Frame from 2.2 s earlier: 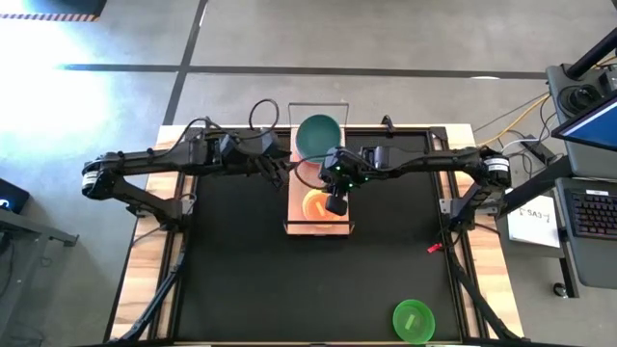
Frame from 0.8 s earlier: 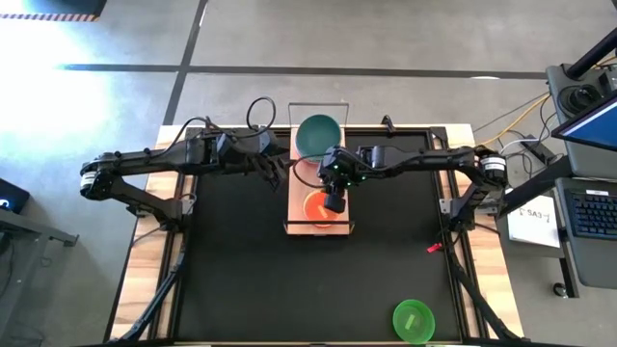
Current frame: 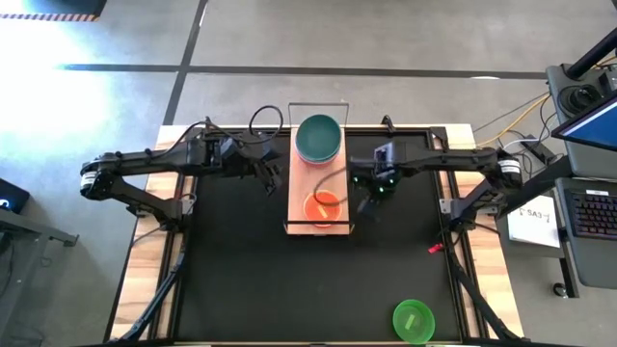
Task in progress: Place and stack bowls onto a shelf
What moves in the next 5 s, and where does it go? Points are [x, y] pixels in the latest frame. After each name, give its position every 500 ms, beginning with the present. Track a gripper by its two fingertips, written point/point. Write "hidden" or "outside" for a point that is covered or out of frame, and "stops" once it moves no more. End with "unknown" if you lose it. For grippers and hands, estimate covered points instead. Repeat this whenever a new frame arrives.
green translucent bowl: [414, 321] [414, 321] [414, 321] [414, 321] [414, 322] [413, 323] [410, 323] [379, 292] [340, 227] [337, 156] [338, 126]
left gripper: [283, 169]/[282, 155] [287, 183]/[284, 170] [290, 197]/[286, 184] [292, 199]/[287, 186] [293, 199]/[287, 185] [293, 199]/[287, 185] [293, 199]/[287, 185] [293, 199]/[287, 185] [294, 198]/[287, 184] [304, 171]/[294, 154] [319, 141]/[304, 129]
right gripper: [351, 189]/[351, 175] [378, 250]/[372, 238] [404, 311]/[394, 300] [411, 324]/[398, 315] [412, 319]/[398, 309] [408, 314]/[398, 306] [403, 308]/[397, 303] [388, 278]/[383, 272] [348, 213]/[346, 207] [352, 150]/[354, 144] [354, 120]/[358, 114]

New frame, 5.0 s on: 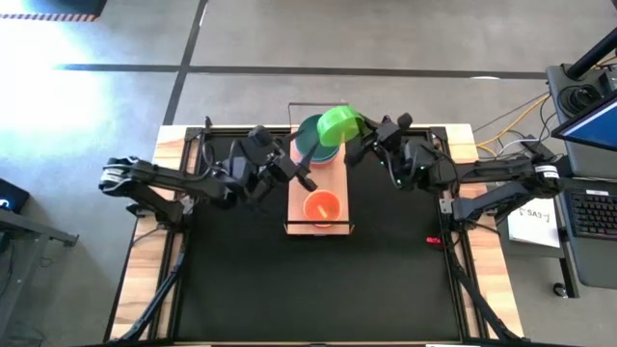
green translucent bowl: [338, 126] [335, 126] [333, 125] [333, 138] [334, 156] [333, 181] [329, 196] [323, 205] stops
left gripper: [319, 141]/[304, 129] [321, 132]/[312, 123] [323, 122]/[320, 117] [323, 131]/[320, 126] [323, 146]/[320, 142] [324, 169]/[321, 166] [322, 182]/[320, 179] [319, 191]/[317, 187] [319, 192]/[317, 188] [314, 194]/[310, 187] [302, 197]/[299, 188]
right gripper: [354, 120]/[358, 114] [351, 120]/[355, 114] [348, 120]/[352, 114] [343, 135]/[349, 125] [343, 159]/[349, 145] [353, 183]/[357, 170] [358, 192]/[362, 180] stops

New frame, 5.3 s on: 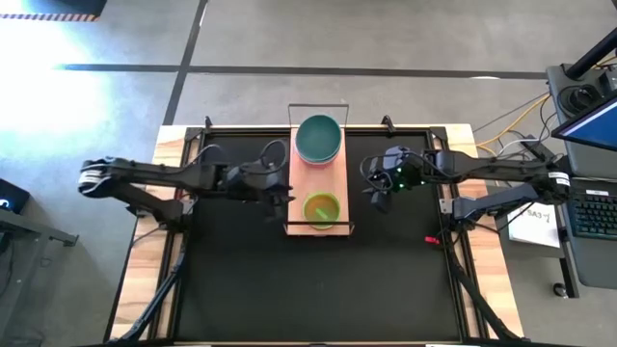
left gripper: [295, 199]/[292, 188] [259, 206]/[259, 199] [254, 210]/[255, 204] [253, 211]/[254, 204] [253, 211]/[253, 203] [253, 208]/[253, 200] [252, 205]/[252, 197] [249, 202]/[249, 194] [246, 199]/[246, 191] [243, 190]/[241, 182] [238, 170]/[235, 163]
right gripper: [362, 191]/[365, 180] [366, 198]/[369, 188] [363, 206]/[366, 195] [362, 207]/[365, 197] [362, 206]/[364, 197] [363, 203]/[365, 193] [366, 199]/[367, 189] [376, 194]/[377, 185] [386, 190]/[387, 180] [396, 178]/[397, 169] [401, 164]/[404, 156]

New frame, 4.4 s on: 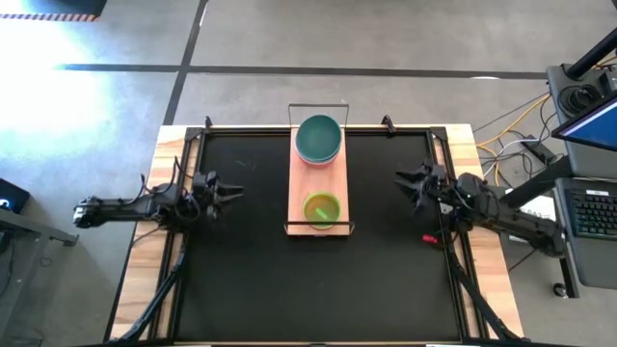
left gripper: [244, 195]/[243, 187] [238, 171]/[235, 164] stops
right gripper: [394, 181]/[395, 173] [401, 165]/[404, 156] stops

